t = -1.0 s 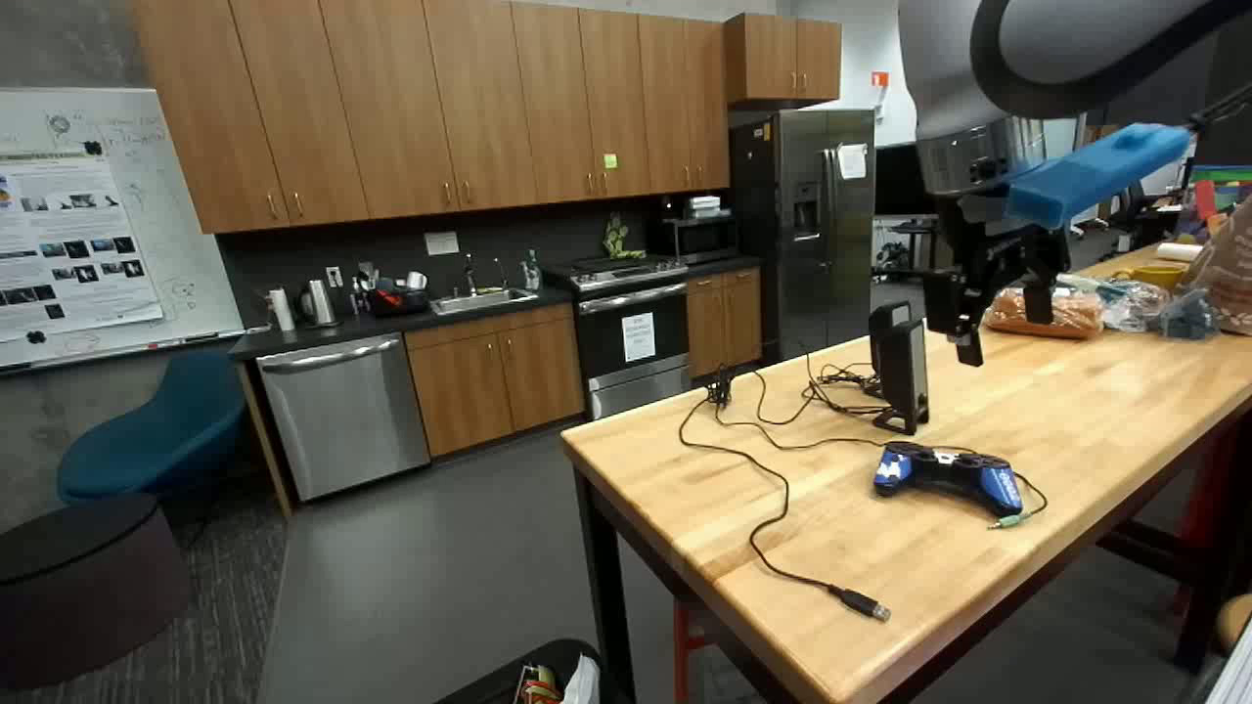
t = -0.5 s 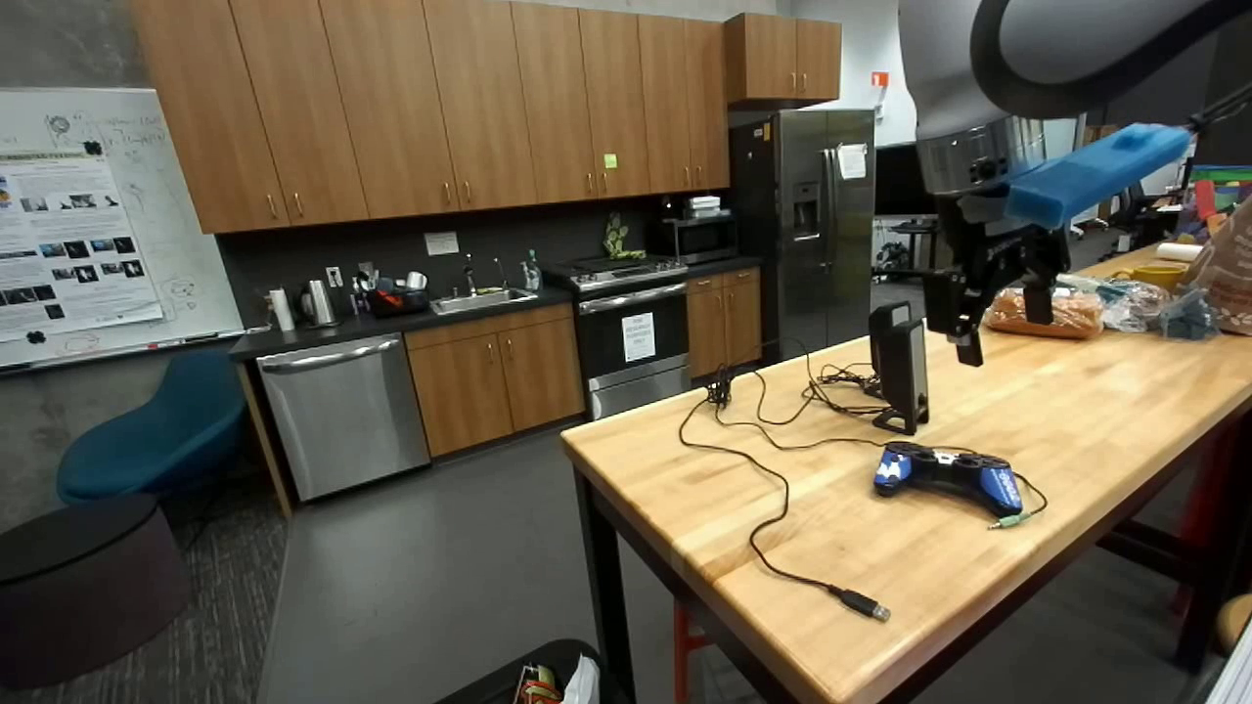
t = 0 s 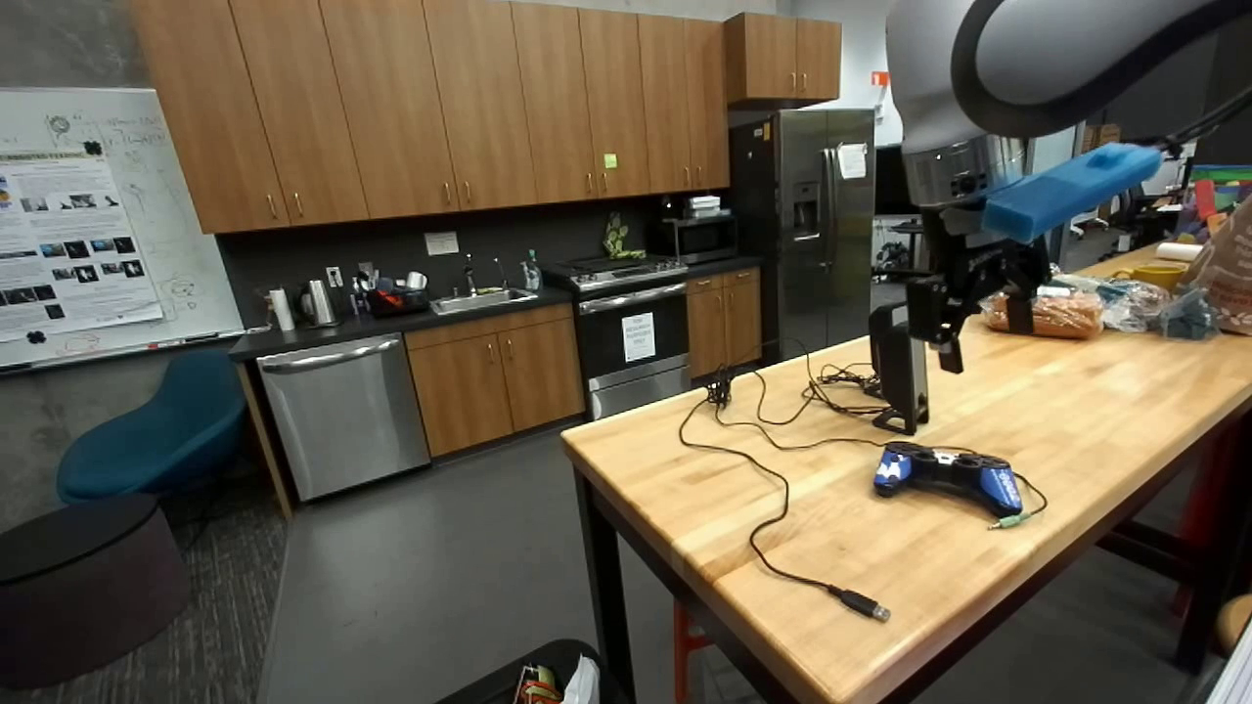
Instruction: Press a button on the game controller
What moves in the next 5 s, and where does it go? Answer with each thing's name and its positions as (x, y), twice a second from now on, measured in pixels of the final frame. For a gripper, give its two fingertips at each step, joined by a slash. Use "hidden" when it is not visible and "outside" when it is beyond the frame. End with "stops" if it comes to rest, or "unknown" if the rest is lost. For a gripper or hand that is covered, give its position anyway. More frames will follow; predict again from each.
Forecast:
gripper: (1018, 336)/(955, 372) (987, 358)/(922, 383) (991, 380)/(935, 396) (973, 413)/(955, 417) (974, 426)/(973, 426) (986, 449)/(985, 450) (988, 457)/(987, 458) stops

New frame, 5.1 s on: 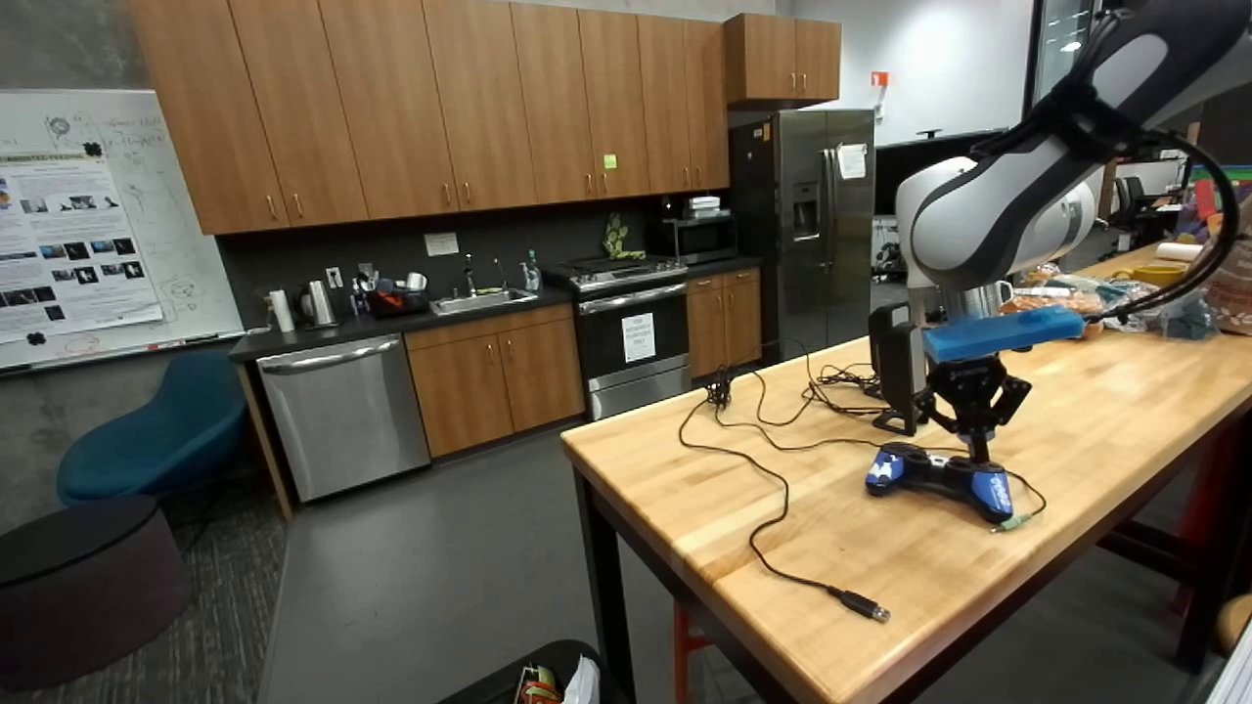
gripper: (981, 461)/(980, 461) (978, 459)/(977, 459) (976, 456)/(975, 457) (976, 457)/(975, 458) (974, 460)/(973, 460) (966, 451)/(965, 451) (961, 441)/(960, 441) (965, 423)/(940, 428) (983, 400)/(927, 415) (984, 382)/(928, 404) (979, 374)/(930, 395)

